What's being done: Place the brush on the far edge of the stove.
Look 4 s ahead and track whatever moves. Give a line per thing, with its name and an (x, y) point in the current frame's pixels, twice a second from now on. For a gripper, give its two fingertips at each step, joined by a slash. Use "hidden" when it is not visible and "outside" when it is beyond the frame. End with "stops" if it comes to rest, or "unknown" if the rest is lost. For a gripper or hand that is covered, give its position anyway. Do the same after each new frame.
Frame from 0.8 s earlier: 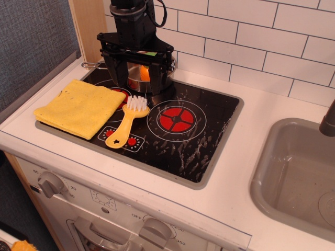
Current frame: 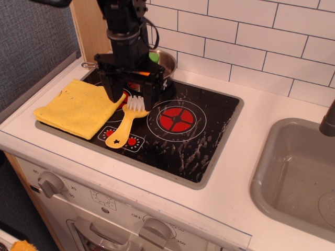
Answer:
yellow brush with white bristles: (128, 121) (126, 123) (125, 126) (160, 115) (205, 104) (221, 97) (222, 99) stops
black robot gripper: (115, 101)/(149, 110) (115, 108)/(146, 117) (115, 115)/(144, 123) (148, 107)/(178, 115) (191, 98)/(222, 105) (206, 91)/(236, 98) (203, 82)/(236, 90) (172, 82)/(208, 91) (143, 86)/(180, 95)

